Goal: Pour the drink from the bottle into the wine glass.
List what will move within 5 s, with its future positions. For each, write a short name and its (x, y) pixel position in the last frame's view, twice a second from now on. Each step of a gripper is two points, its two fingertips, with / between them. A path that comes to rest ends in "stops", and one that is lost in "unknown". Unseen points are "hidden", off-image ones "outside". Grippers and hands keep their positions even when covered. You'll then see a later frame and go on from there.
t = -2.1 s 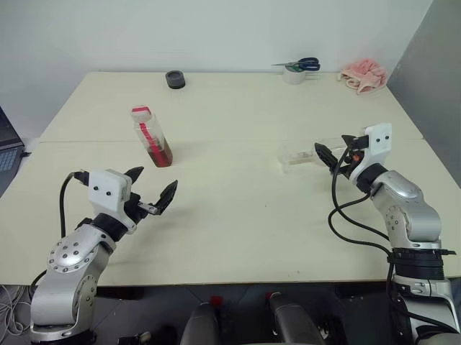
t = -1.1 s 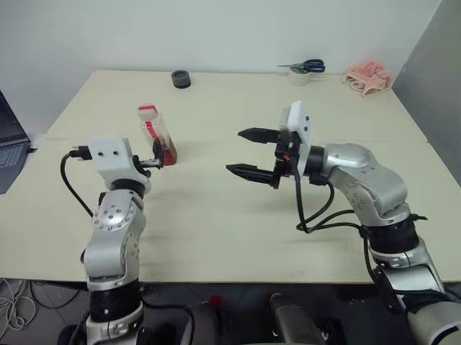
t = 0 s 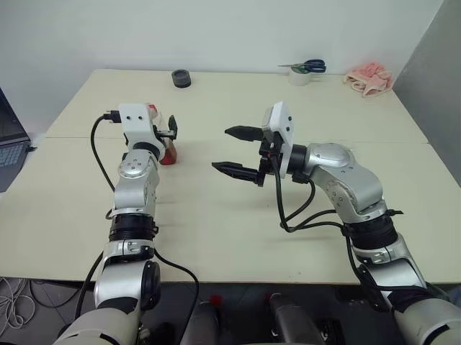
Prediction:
clear drink bottle with red stripe: (158, 137) (180, 139) (207, 143) (226, 154) (232, 156) (233, 156) (235, 162) (239, 169) (240, 164) (245, 163) (247, 165)
white bottle cap with red stripe: (148, 111) (173, 113) (204, 115) (225, 127) (232, 130) (233, 131) (235, 136) (238, 141) (240, 137) (245, 136) (248, 139)
left gripper: (138, 116)/(172, 115) (165, 118)/(195, 122) (197, 121)/(221, 130) (218, 131)/(240, 143) (225, 135)/(245, 148) (226, 135)/(247, 149) (229, 139)/(250, 153) (233, 144)/(254, 158) (232, 141)/(253, 155) (237, 141)/(258, 155) (240, 143)/(262, 157)
right gripper: (225, 131)/(212, 164) (232, 123)/(216, 152) (241, 113)/(221, 137) (245, 112)/(221, 132) (244, 115)/(219, 133) (240, 118)/(220, 132) (234, 126)/(225, 139) (239, 130)/(230, 147) (256, 121)/(233, 142) (254, 124)/(233, 140) (245, 128)/(232, 138)

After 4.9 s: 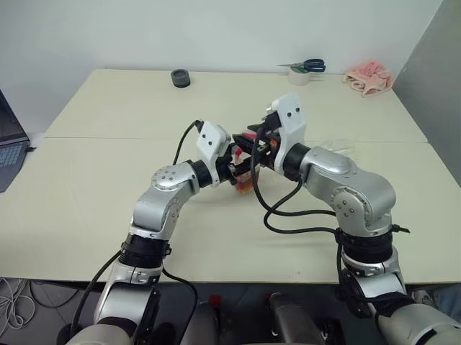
right gripper: (247, 127)/(232, 136) (237, 133)/(234, 149) (251, 127)/(247, 155) (257, 127)/(247, 155) (257, 123)/(236, 139) (246, 127)/(236, 141) (243, 129)/(243, 146) (261, 115)/(258, 144) (255, 119)/(236, 148) (257, 118)/(236, 144) (259, 117)/(236, 141)

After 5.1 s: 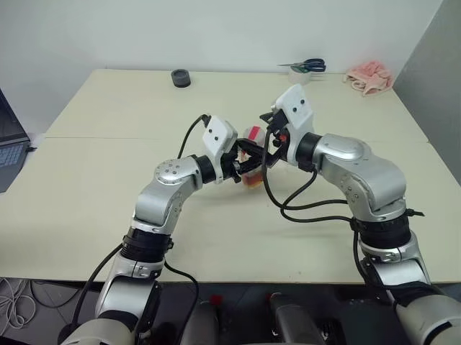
clear drink bottle with red stripe: (253, 160) (254, 160) (242, 160) (209, 153) (154, 142) (137, 142) (132, 142) (132, 143) (138, 142) (144, 140) (128, 145)
white bottle cap with red stripe: (254, 135) (256, 135) (257, 139) (253, 144) (254, 144) (254, 144) (254, 144) (254, 144) (257, 144) (262, 144) (249, 144)
left gripper: (246, 140)/(266, 156) (246, 139)/(267, 155) (236, 140)/(258, 154) (199, 134)/(223, 143) (138, 127)/(164, 129) (117, 127)/(142, 126) (107, 133)/(138, 132) (101, 148)/(138, 146) (130, 164)/(163, 166) (197, 176)/(220, 188) (220, 157)/(242, 178)
right gripper: (259, 116)/(236, 140) (267, 119)/(245, 145) (294, 113)/(272, 138) (267, 132)/(248, 158) (241, 150)/(223, 174) (235, 151)/(216, 175) (235, 153)/(216, 176) (244, 149)/(225, 170) (267, 144)/(247, 160) (301, 144)/(278, 149) (319, 162)/(294, 153)

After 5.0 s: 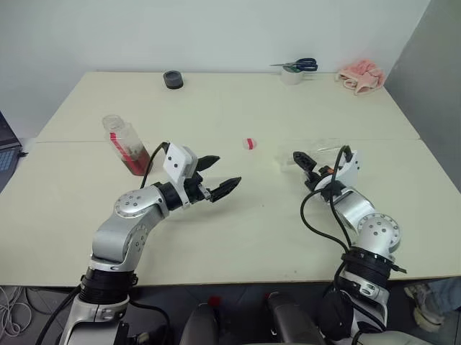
clear wine glass: (313, 154) (313, 154) (314, 147) (281, 140) (230, 144) (230, 150) stops
left gripper: (220, 157)/(242, 178) (216, 157)/(238, 176) (210, 157)/(234, 176) (190, 168)/(215, 184) (164, 183)/(191, 197) (158, 185)/(186, 199) (140, 191)/(171, 201) (101, 174)/(137, 180) (99, 149)/(136, 158) (104, 135)/(139, 143) (108, 127)/(142, 132)
right gripper: (319, 162)/(294, 153) (318, 161)/(297, 142) (315, 147)/(295, 139) (282, 142)/(266, 145) (237, 156)/(221, 158) (240, 162)/(219, 169) (251, 165)/(231, 185) (305, 96)/(290, 131) (262, 75)/(254, 116) (250, 70)/(242, 110) (250, 74)/(240, 112)

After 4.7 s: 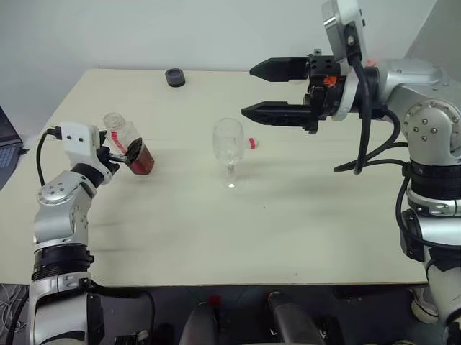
clear drink bottle with red stripe: (128, 144) (129, 144) (130, 144) (132, 143) (175, 74) (191, 78) (204, 82) (205, 81) (204, 78) stops
white bottle cap with red stripe: (251, 144) (252, 144) (253, 144) (254, 144) (265, 144) (262, 143) stops
clear wine glass: (229, 152) (230, 152) (230, 152) (232, 151) (244, 151) (241, 151) stops
left gripper: (107, 130)/(141, 137) (109, 125)/(143, 129) (112, 122)/(143, 123) (115, 124)/(140, 124) (169, 59)/(198, 67) (196, 71)/(213, 66) (219, 83)/(227, 66) (220, 89)/(231, 69) stops
right gripper: (249, 72)/(241, 111) (250, 75)/(240, 113) (251, 77)/(239, 116) (253, 80)/(241, 119) (312, 118)/(292, 151) (312, 129)/(290, 159) (312, 140)/(288, 166) (309, 142)/(286, 169) (308, 139)/(285, 166) stops

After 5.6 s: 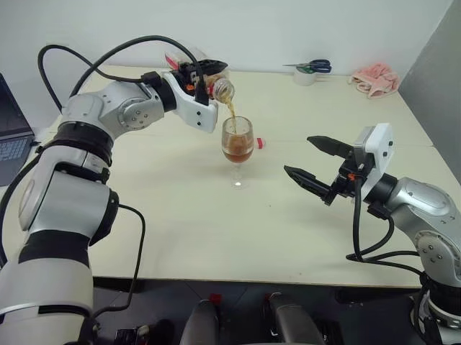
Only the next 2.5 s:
clear drink bottle with red stripe: (199, 73) (198, 73) (195, 73) (142, 103) (131, 130) (132, 149)
left gripper: (218, 86)/(228, 65) (216, 86)/(227, 64) (205, 71)/(217, 53) (130, 87)/(153, 82) (108, 116)/(139, 115) (102, 144)/(138, 142)
right gripper: (306, 138)/(284, 167) (305, 136)/(282, 166) (301, 130)/(279, 161) (251, 95)/(232, 136) (225, 102)/(210, 143) (211, 117)/(199, 157)

